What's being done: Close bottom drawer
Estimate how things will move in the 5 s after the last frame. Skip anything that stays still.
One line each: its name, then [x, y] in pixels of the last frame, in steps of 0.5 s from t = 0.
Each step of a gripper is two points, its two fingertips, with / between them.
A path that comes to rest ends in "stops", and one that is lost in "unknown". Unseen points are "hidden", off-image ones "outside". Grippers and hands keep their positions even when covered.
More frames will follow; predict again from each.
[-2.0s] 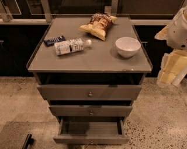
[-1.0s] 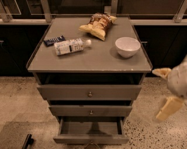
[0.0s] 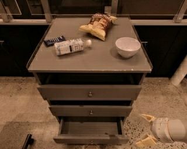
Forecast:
robot gripper with tan fingers: [141, 115]/[136, 145] [136, 123]/[134, 136] [135, 127]/[135, 130] [138, 130]/[138, 134] [139, 131]/[139, 134] [136, 138]/[136, 141] [134, 141]/[134, 145] [131, 140]/[132, 143] [126, 136]/[126, 139] [126, 138]/[126, 141] [126, 140]/[127, 143]

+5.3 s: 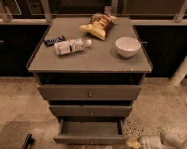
grey wooden drawer with brass knob: [91, 130] [91, 130] [91, 130] [91, 129] [91, 127] [91, 125] [91, 124] [91, 122] [91, 120] [91, 118] [91, 117]
robot gripper with tan fingers: [126, 141]/[127, 144] [125, 141]/[126, 144] [124, 141]/[124, 144] [123, 141]/[124, 144] [121, 139]/[122, 142] [120, 138]/[120, 141] [119, 136]/[119, 139] [117, 132]/[117, 135] [115, 127]/[116, 130] [114, 123]/[114, 125] [113, 119]/[114, 121]

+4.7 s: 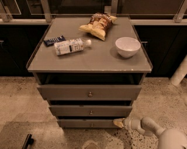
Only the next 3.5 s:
robot gripper with tan fingers: [113, 120]/[114, 123] [113, 119]/[114, 121] [114, 119]/[115, 122] [115, 121]/[116, 123] [116, 122]/[117, 124] [120, 122]/[117, 127] [129, 119]/[116, 132] [134, 119]/[118, 133]

